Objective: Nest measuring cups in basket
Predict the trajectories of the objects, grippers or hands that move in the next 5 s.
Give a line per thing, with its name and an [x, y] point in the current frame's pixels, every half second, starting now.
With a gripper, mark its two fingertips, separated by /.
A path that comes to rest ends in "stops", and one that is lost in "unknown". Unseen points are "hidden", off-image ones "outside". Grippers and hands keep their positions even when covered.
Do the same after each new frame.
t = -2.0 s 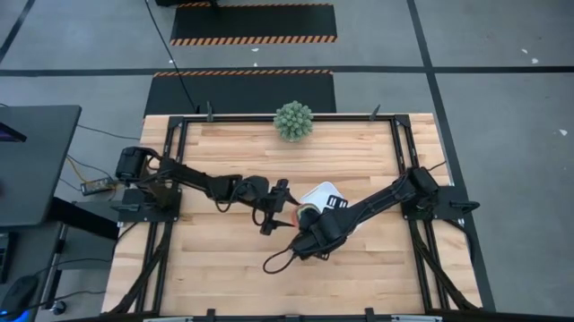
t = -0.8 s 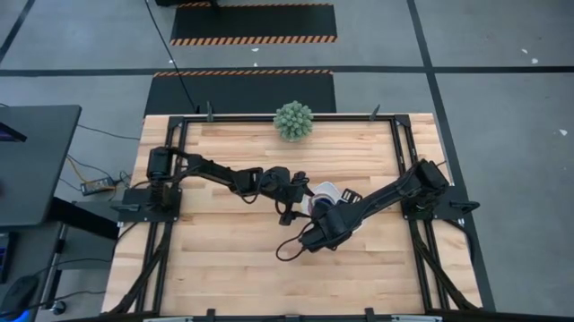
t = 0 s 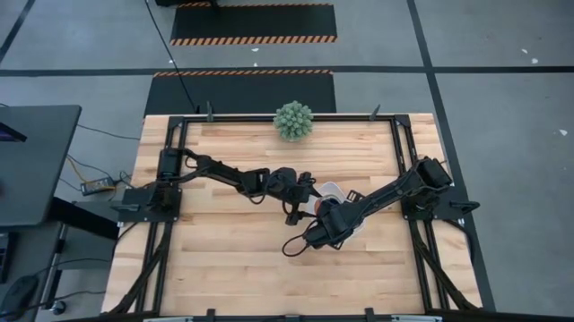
robot's left gripper: [322, 196]/[318, 214] [319, 195]/[315, 213] [316, 194]/[313, 212] [315, 191]/[313, 209] [313, 190]/[310, 209] [311, 197]/[307, 215] [297, 200]/[293, 218] [281, 198]/[278, 216] [266, 193]/[264, 211] [255, 192]/[253, 210] [250, 191]/[249, 209]
robot's right gripper: [342, 223]/[347, 213] [342, 226]/[347, 217] [341, 230]/[346, 221] [343, 230]/[348, 221] [344, 228]/[349, 219] [341, 228]/[346, 218] [323, 223]/[327, 212] [317, 217]/[319, 208] [319, 208]/[320, 199] [323, 217]/[325, 207] [329, 229]/[333, 211]

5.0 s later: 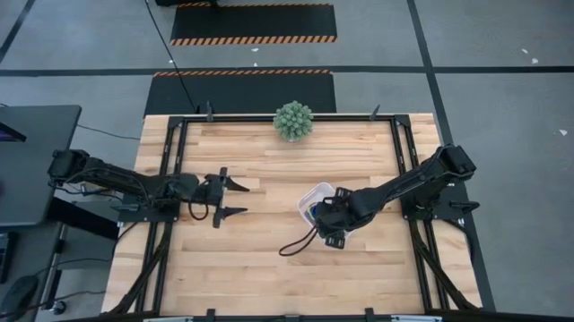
robot's left gripper: [250, 191]/[249, 209] [246, 192]/[244, 210] [238, 189]/[237, 208] [234, 188]/[234, 207] [233, 188]/[233, 207] [229, 185]/[228, 204] [223, 181]/[224, 199] [218, 179]/[219, 197] [215, 175]/[216, 193] [221, 179]/[222, 196] [222, 179]/[223, 197]
robot's right gripper: [329, 229]/[333, 211] [336, 228]/[338, 213] [328, 222]/[333, 206] [315, 205]/[320, 191] [313, 207]/[318, 193] [321, 224]/[326, 209] [328, 225]/[334, 208] [331, 219]/[337, 202] stops

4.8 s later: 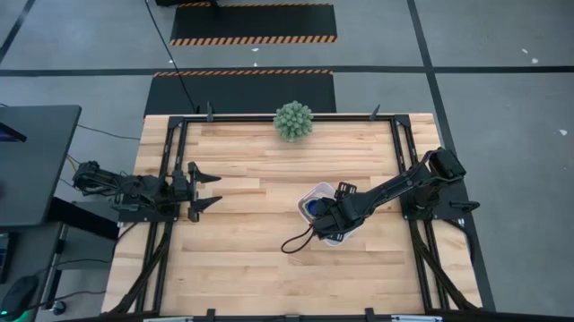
robot's right gripper: [333, 217]/[338, 200] [324, 216]/[329, 199] [317, 204]/[320, 187] [327, 191]/[329, 174] [338, 189]/[339, 172] [344, 191]/[345, 174] [352, 179]/[355, 163] [358, 167]/[362, 153] stops

